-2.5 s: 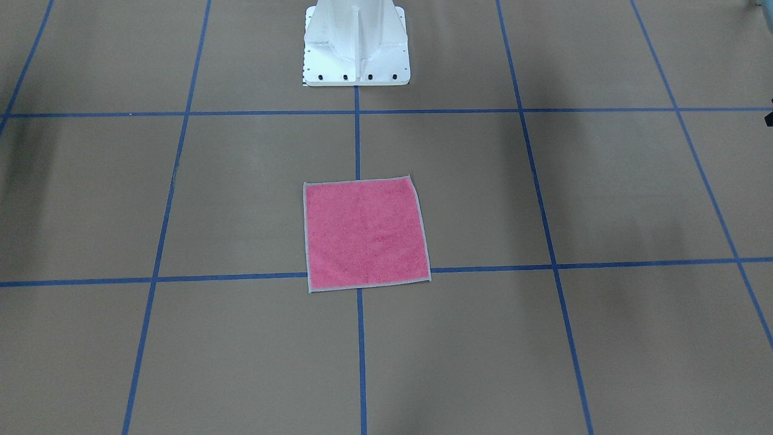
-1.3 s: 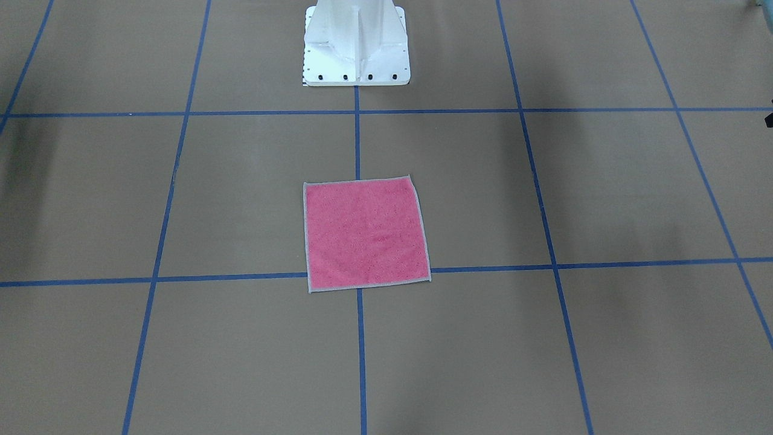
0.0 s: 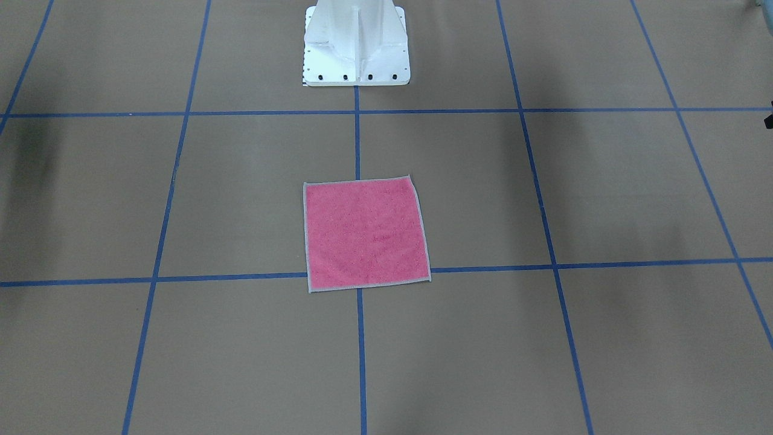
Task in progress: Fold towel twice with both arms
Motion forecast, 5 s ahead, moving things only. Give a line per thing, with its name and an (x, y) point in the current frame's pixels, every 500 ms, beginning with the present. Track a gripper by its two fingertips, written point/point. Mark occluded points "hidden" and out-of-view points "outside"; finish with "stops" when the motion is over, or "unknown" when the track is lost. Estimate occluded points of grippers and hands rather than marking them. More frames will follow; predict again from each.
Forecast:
robot's left gripper: outside/(768, 127) outside/(767, 127) outside/(768, 128) outside/(768, 131) outside/(756, 144) (736, 169)/(695, 168) (667, 180)/(630, 181) (612, 181)/(576, 186) (595, 183)/(559, 189) stops
robot's right gripper: outside (23, 192)/outside (120, 184)/(78, 191) (237, 177)/(196, 176) (299, 168)/(262, 161) (318, 171)/(283, 161) (325, 177)/(298, 168) (329, 182)/(297, 173) (321, 187)/(304, 180) stops

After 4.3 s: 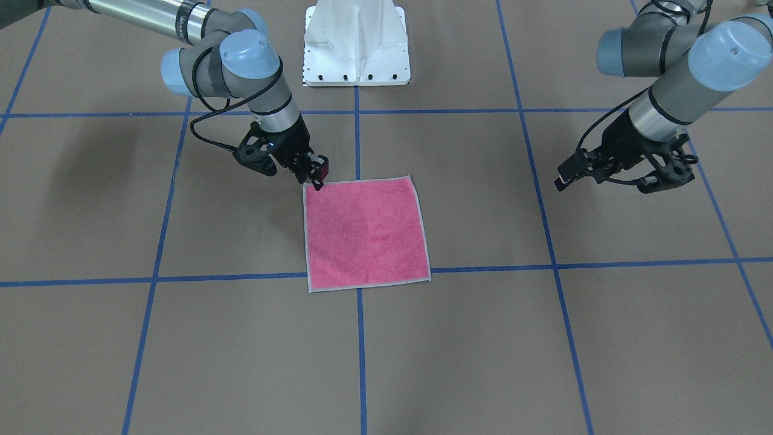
pink and grey towel: (366, 233) (366, 233) (366, 233) (366, 233) (366, 233) (366, 233) (363, 230) (359, 224) (354, 219) (346, 209) (342, 204)
robot's left gripper: (594, 182)/(558, 188) (594, 182)/(558, 188) (593, 182)/(557, 188) (593, 181)/(557, 187) (593, 182)/(557, 188) (593, 181)/(557, 188) (590, 182)/(554, 189) (576, 183)/(540, 190) (512, 183)/(476, 191) (462, 169)/(426, 177) (429, 152)/(394, 160)
robot's right gripper: (320, 187)/(305, 181) (318, 189)/(302, 182) (316, 192)/(302, 185) (316, 191)/(305, 186) (315, 190)/(306, 186) (312, 188)/(308, 187) (309, 186)/(308, 186) (301, 178)/(301, 178) (301, 168)/(301, 168) (292, 154)/(292, 154) (291, 150)/(291, 150)

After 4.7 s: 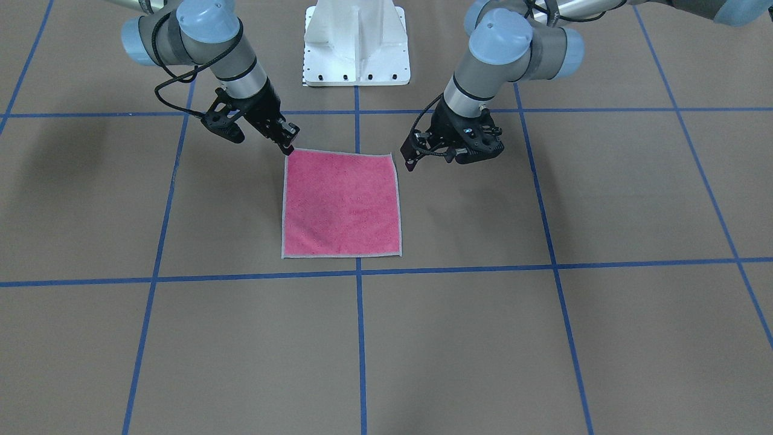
robot's left gripper: (445, 162)/(409, 169) (419, 148)/(387, 154) (404, 140)/(382, 145) (403, 142)/(384, 147) (404, 146)/(386, 151) (403, 148)/(388, 152) (402, 150)/(387, 154) (398, 152)/(385, 155) (394, 153)/(387, 154) (389, 152)/(389, 152) (386, 148)/(385, 148)

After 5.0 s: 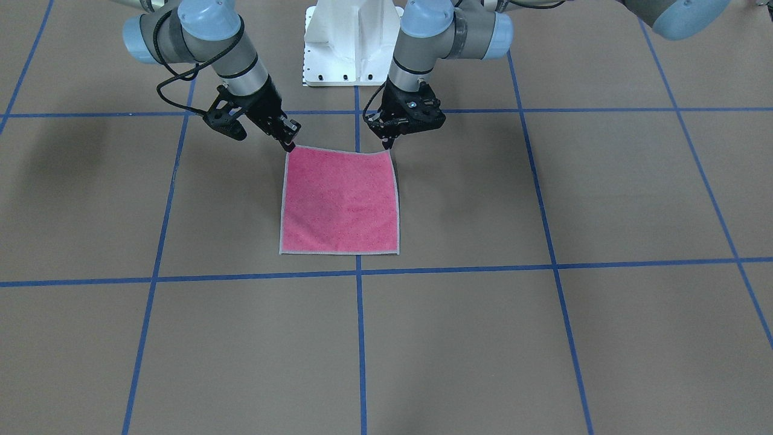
robot's left gripper: (385, 148)/(385, 148) (381, 138)/(381, 138) (380, 136)/(380, 136) (381, 143)/(381, 143) (387, 160)/(387, 161) (383, 182)/(383, 182) (389, 199)/(388, 199) (389, 213)/(388, 213) (390, 218)/(390, 218) (390, 221)/(390, 221) (398, 225)/(387, 228)
robot's right gripper: (292, 148)/(292, 148) (290, 140)/(290, 140) (290, 137)/(290, 137) (290, 142)/(290, 142) (288, 165)/(288, 164) (285, 185)/(285, 185) (287, 200)/(287, 200) (286, 209)/(285, 208) (284, 213)/(283, 213) (289, 221)/(280, 215) (295, 227)/(274, 213)

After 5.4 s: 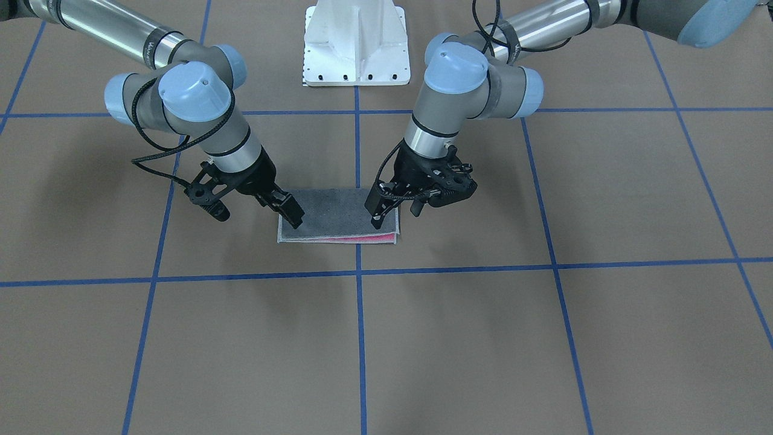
pink and grey towel: (338, 215) (338, 215) (338, 215) (338, 215) (338, 215) (338, 215) (338, 215) (340, 211) (345, 202) (350, 191) (356, 179)
robot's left gripper: (409, 218)/(377, 228) (423, 213)/(387, 223) (424, 213)/(388, 223) (423, 213)/(387, 223) (423, 212)/(387, 223) (421, 212)/(386, 222) (421, 212)/(385, 222) (420, 211)/(384, 221) stops
robot's right gripper: (297, 224)/(268, 204) (296, 219)/(279, 193) (299, 209)/(289, 189) (294, 205)/(285, 187) (292, 203)/(283, 185) (290, 201)/(282, 185) (288, 192)/(288, 191) (292, 185)/(292, 184) (305, 162)/(305, 162) (324, 143)/(324, 142) (342, 128)/(342, 127)

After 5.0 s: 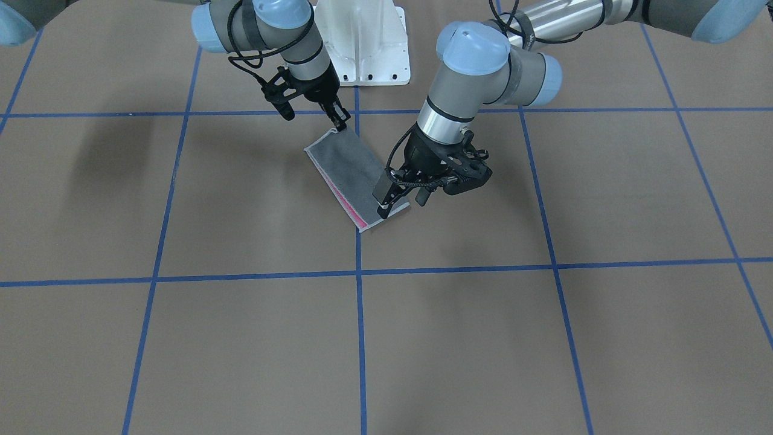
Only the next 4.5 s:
robot's left gripper: (417, 205)/(382, 216) (416, 205)/(381, 216) (416, 204)/(381, 215) (429, 186)/(395, 195) (416, 148)/(388, 159) (393, 115)/(367, 126) (386, 111)/(361, 120) (379, 115)/(359, 122) (375, 118)/(358, 124) (372, 121)/(357, 126)
robot's right gripper: (343, 127)/(342, 127) (349, 122)/(349, 122) (357, 116)/(357, 116) (360, 126)/(347, 111) (328, 159)/(309, 134) (296, 187)/(272, 164) (284, 194)/(258, 172) (280, 197)/(255, 174) stops

